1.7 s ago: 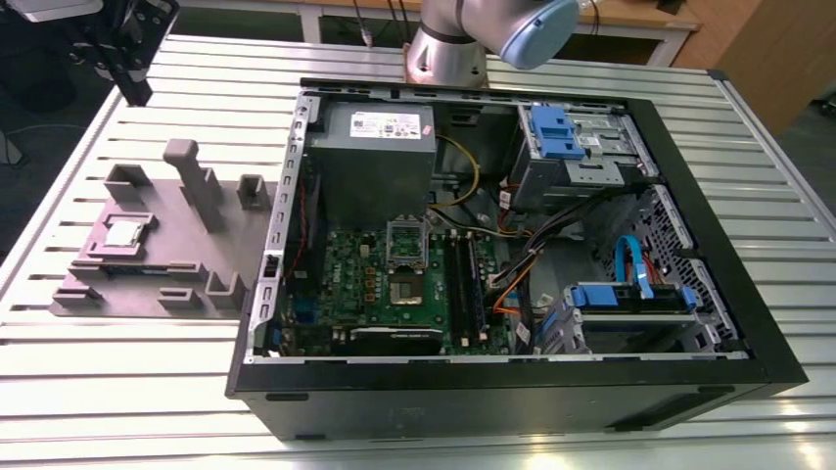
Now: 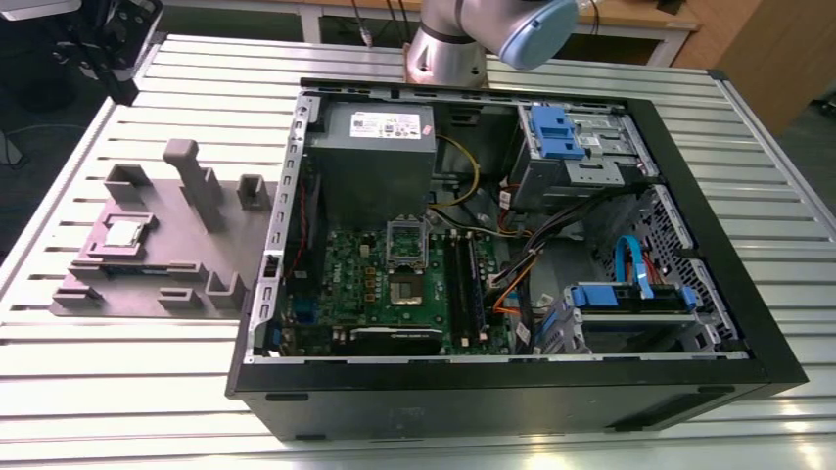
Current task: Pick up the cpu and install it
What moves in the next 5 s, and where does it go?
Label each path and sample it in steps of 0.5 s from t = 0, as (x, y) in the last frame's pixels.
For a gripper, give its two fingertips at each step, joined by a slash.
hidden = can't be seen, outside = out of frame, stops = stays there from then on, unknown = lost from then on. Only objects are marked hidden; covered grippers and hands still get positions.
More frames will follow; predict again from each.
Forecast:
gripper: (132, 105)/(131, 105) (125, 105)/(124, 105) (117, 105)/(117, 105) (106, 105)/(105, 105) (88, 105)/(88, 105) (70, 105)/(70, 105) (56, 106)/(56, 106) (45, 106)/(45, 106) stops

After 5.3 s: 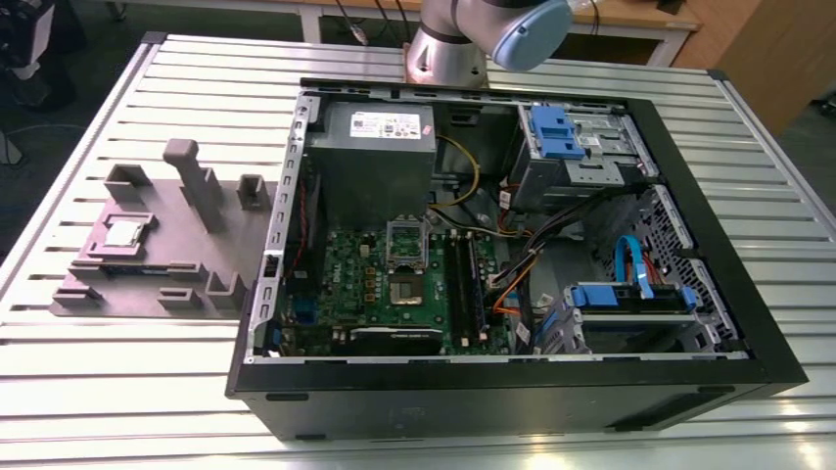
gripper: (40, 106)/(38, 106) (51, 106)/(27, 105) (59, 106)/(15, 103) (61, 105)/(12, 102) (60, 105)/(12, 103) (57, 106)/(7, 102) (58, 108)/(8, 105) stops

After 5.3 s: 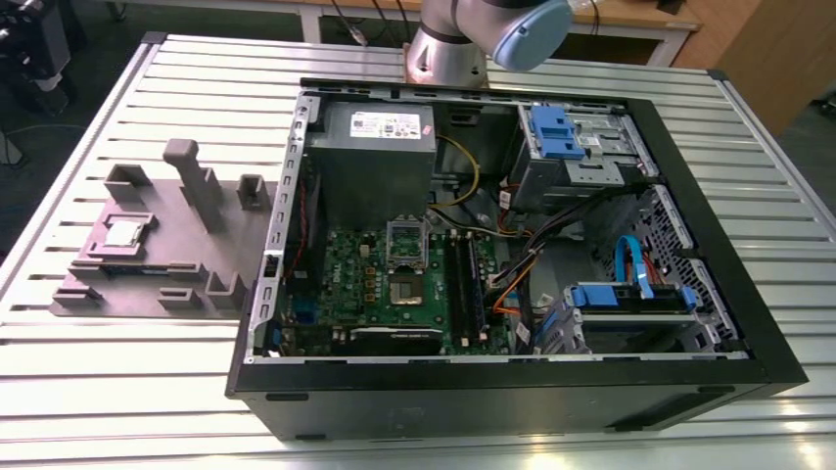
gripper: (61, 115)/(11, 113) (63, 127)/(14, 125) (66, 138)/(17, 136) (72, 144)/(23, 145) (75, 147)/(25, 148) (75, 147)/(25, 148) (75, 147)/(25, 148) (76, 148)/(27, 149) (80, 153)/(31, 154) (85, 159)/(37, 160) (88, 164)/(41, 165)

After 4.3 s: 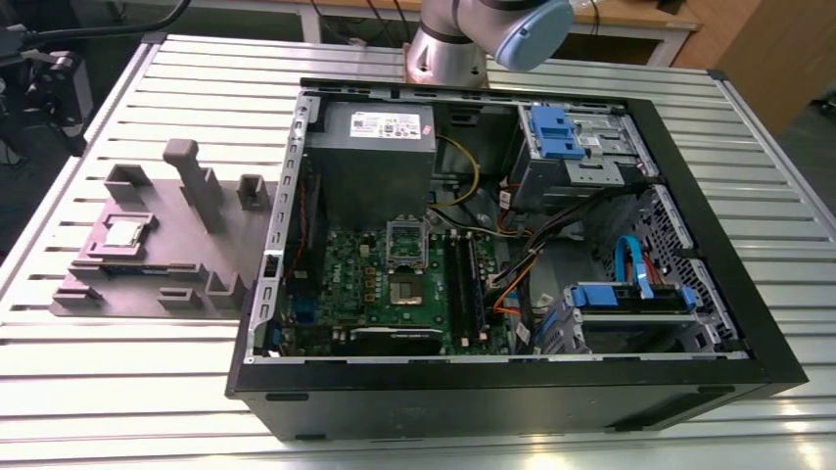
gripper: (83, 157)/(35, 158) (87, 163)/(40, 164) (89, 165)/(42, 166) (89, 165)/(42, 166) (90, 166)/(43, 167) (92, 169)/(45, 170) (96, 174)/(50, 175) (99, 179)/(54, 180) stops

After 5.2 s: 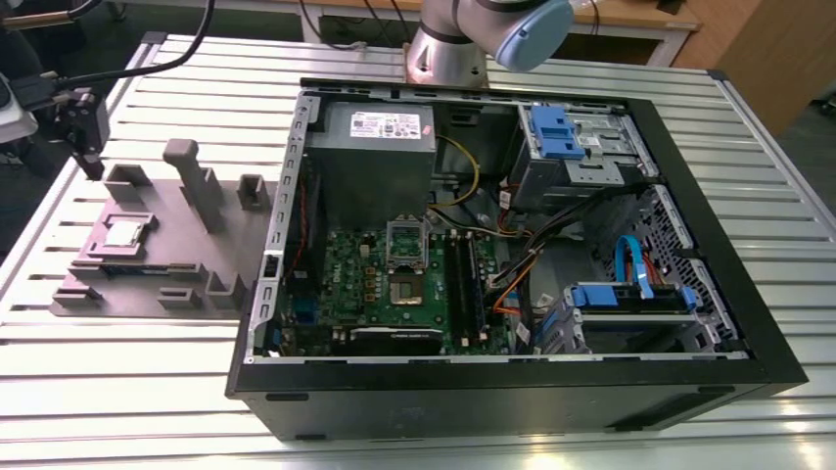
gripper: (101, 181)/(57, 182) (108, 187)/(64, 188) (114, 192)/(70, 194) (118, 198)/(75, 199) (120, 201)/(78, 202) (120, 201)/(78, 202) (120, 201)/(78, 202) (120, 201)/(78, 203) (123, 204)/(81, 205) (129, 209)/(88, 210) (132, 213)/(91, 214)

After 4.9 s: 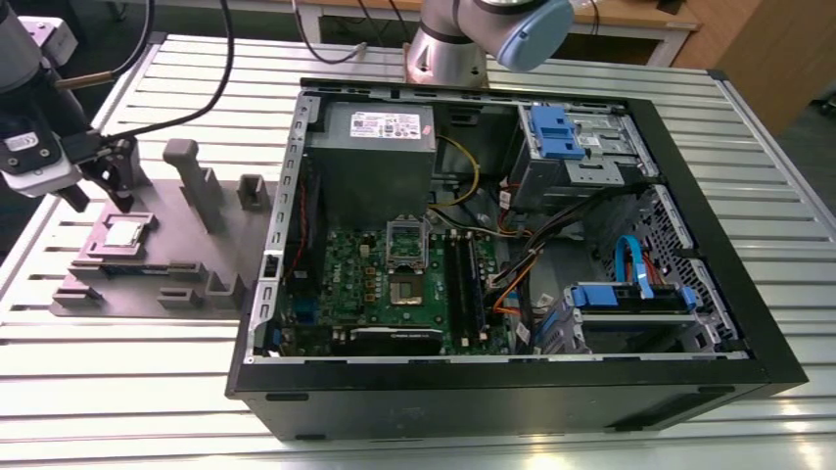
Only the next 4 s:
gripper: (131, 212)/(91, 213) (134, 216)/(94, 217) (134, 217)/(94, 217) (135, 217)/(94, 217) (139, 216)/(88, 217) (144, 220)/(88, 220) (147, 224)/(91, 225) stops

